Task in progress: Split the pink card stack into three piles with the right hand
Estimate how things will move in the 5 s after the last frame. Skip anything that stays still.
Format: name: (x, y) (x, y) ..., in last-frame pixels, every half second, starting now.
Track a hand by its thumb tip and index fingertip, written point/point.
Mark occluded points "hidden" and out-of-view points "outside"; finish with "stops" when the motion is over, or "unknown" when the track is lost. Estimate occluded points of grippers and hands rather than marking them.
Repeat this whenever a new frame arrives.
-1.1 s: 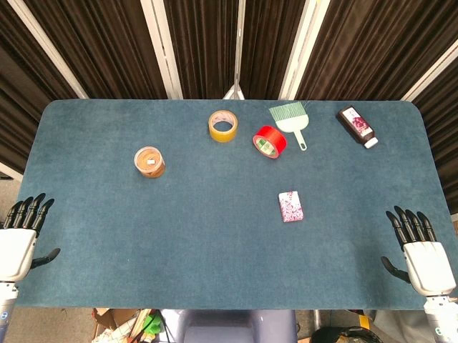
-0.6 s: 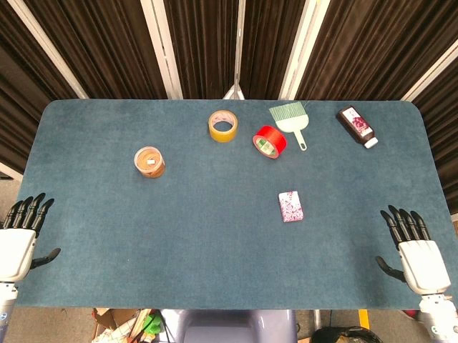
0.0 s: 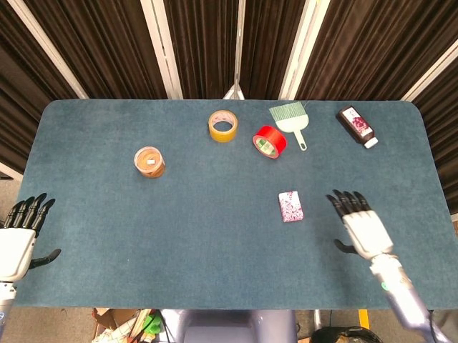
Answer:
pink card pile: (291, 207) (291, 207) (291, 207) (291, 207) (291, 207) (291, 207) (290, 207) (289, 207) (299, 200) (324, 195) (328, 199)
right robot hand: (334, 240)/(326, 195) (306, 233)/(296, 191) (291, 227)/(281, 188) (291, 224)/(282, 185) (292, 222)/(284, 186) (294, 222)/(288, 187) (294, 222)/(289, 188) (293, 222)/(288, 189) (303, 217)/(299, 182) (326, 212)/(324, 178) (331, 215)/(329, 180)

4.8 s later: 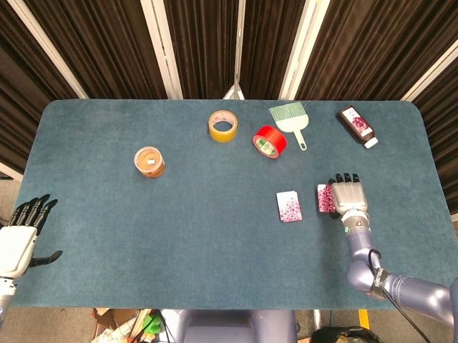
pink card pile: (289, 207) (289, 207) (289, 207) (289, 207) (289, 207) (289, 207) (289, 207) (288, 207) (274, 211) (256, 217) (253, 218)
right robot hand: (331, 214)/(329, 181) (331, 217)/(328, 179) (310, 223)/(303, 186) (288, 226)/(280, 189) (293, 223)/(286, 188) (293, 223)/(286, 188) (292, 223)/(286, 190) (291, 222)/(286, 189) (279, 226)/(271, 193) (262, 231)/(252, 199) (260, 233)/(249, 197)

